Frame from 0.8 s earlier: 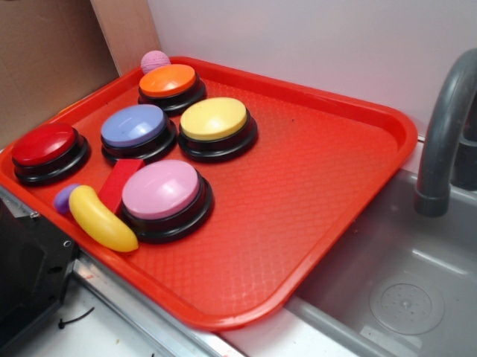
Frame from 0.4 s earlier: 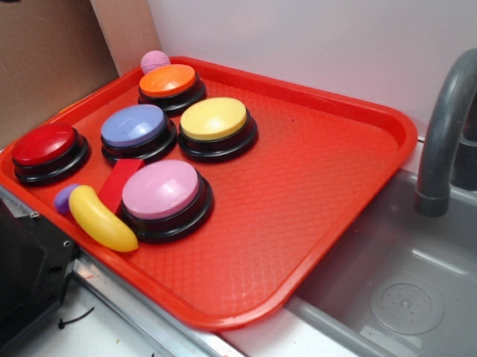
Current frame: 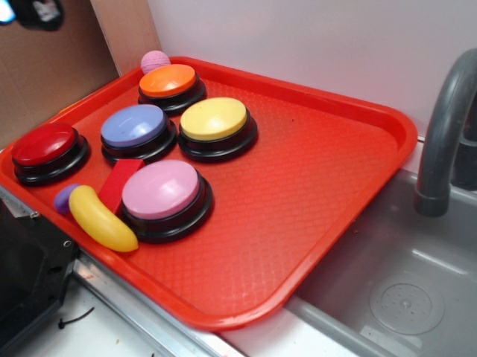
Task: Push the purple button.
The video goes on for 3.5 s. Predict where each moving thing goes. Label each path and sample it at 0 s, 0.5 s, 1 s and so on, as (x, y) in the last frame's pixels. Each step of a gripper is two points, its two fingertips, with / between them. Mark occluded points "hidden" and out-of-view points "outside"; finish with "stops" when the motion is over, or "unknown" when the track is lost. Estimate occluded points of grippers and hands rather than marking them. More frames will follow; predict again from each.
robot's right gripper: (14, 24)/(54, 31) (73, 50)/(109, 58) (104, 87)/(135, 103) (125, 108)/(152, 126) (120, 98)/(148, 116) (105, 70)/(134, 86) (113, 99)/(141, 117) (91, 49)/(123, 63)

